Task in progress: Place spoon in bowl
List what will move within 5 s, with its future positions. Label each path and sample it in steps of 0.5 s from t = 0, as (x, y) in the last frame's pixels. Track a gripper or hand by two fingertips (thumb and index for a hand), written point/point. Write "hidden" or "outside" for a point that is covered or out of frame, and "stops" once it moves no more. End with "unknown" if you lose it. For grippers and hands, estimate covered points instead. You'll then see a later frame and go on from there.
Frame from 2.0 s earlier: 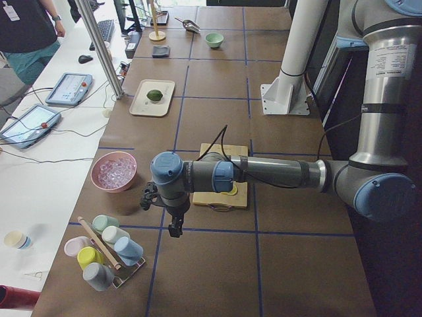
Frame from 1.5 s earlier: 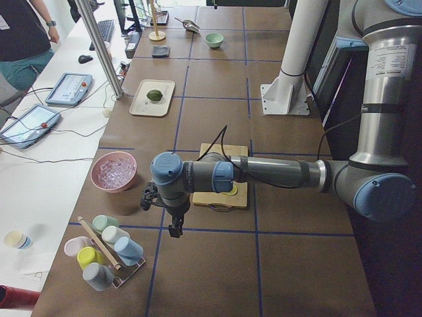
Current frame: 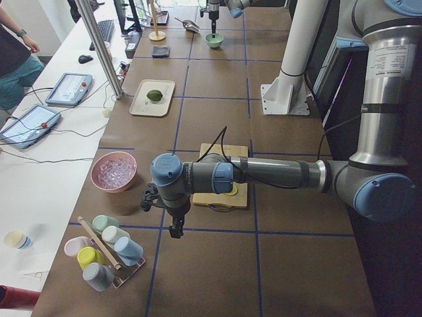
green bowl: (214, 40) (210, 42) (205, 43) (201, 46) (204, 68) (208, 89) (209, 94) stops
left gripper: (175, 238)/(177, 235) (175, 238)/(177, 235) (175, 238)/(177, 235) (175, 238)/(177, 235) (176, 238)/(178, 234) (177, 237)/(179, 234) (173, 233)/(176, 229) (168, 227)/(171, 224) (163, 221)/(166, 218) (156, 211)/(159, 208) (155, 204)/(158, 202)
right gripper: (214, 38)/(214, 35) (210, 39)/(210, 36) (206, 39)/(206, 37) (203, 42)/(203, 40) (207, 63)/(207, 60) (211, 84)/(211, 81) (208, 78)/(208, 75) (202, 64)/(203, 61) (197, 50)/(198, 47) (196, 32)/(196, 29) outside
bystander's hand: (30, 50)/(34, 53) (33, 51)/(37, 54) (35, 52)/(40, 55) (38, 53)/(42, 56) (37, 51)/(41, 54) (36, 48)/(39, 52) (35, 49)/(39, 53) stops

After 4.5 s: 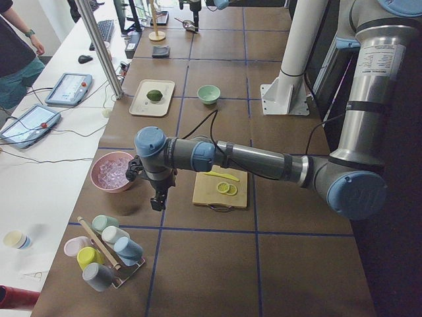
left gripper: (156, 211)/(159, 208) (155, 204)/(158, 202) (154, 198)/(157, 196) (172, 168)/(175, 167) (185, 166)/(188, 165) (199, 164)/(201, 162) (210, 163)/(211, 161) (211, 164)/(213, 161) (212, 162)/(214, 159) (213, 158)/(214, 155) (213, 153)/(214, 151)

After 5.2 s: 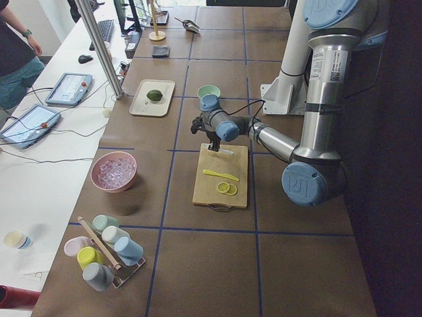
white spoon: (218, 149) (216, 120) (214, 97) (215, 92) (215, 89) (215, 92) (214, 95) (214, 95) hidden hidden hidden
left gripper: (213, 151)/(214, 149) (211, 122)/(212, 119) (210, 99)/(211, 96) (211, 94)/(211, 91) (211, 91)/(211, 88) (210, 93)/(209, 90) (208, 96)/(206, 93) (199, 107)/(196, 104) (186, 131)/(181, 127) (176, 157)/(172, 153) (175, 189)/(176, 186)
bystander's hand: (33, 51)/(36, 56) (34, 50)/(37, 55) (34, 51)/(38, 56) (35, 54)/(39, 58) (35, 57)/(39, 60) (34, 55)/(38, 59) (33, 54)/(37, 58) (37, 48)/(40, 53) (48, 39)/(52, 43) (58, 33)/(61, 37) (62, 37)/(68, 37)

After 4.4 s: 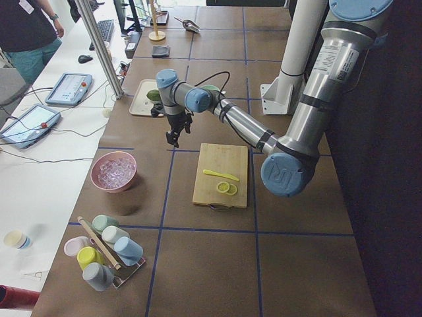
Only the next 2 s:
left gripper: (176, 147)/(171, 143) (175, 179)/(175, 176) (174, 212)/(179, 210) (180, 224)/(183, 221) (186, 235)/(188, 232)
bystander's hand: (57, 32)/(59, 37) (61, 36)/(66, 37) (64, 40)/(73, 37) (65, 42)/(73, 38) (65, 44)/(73, 39)

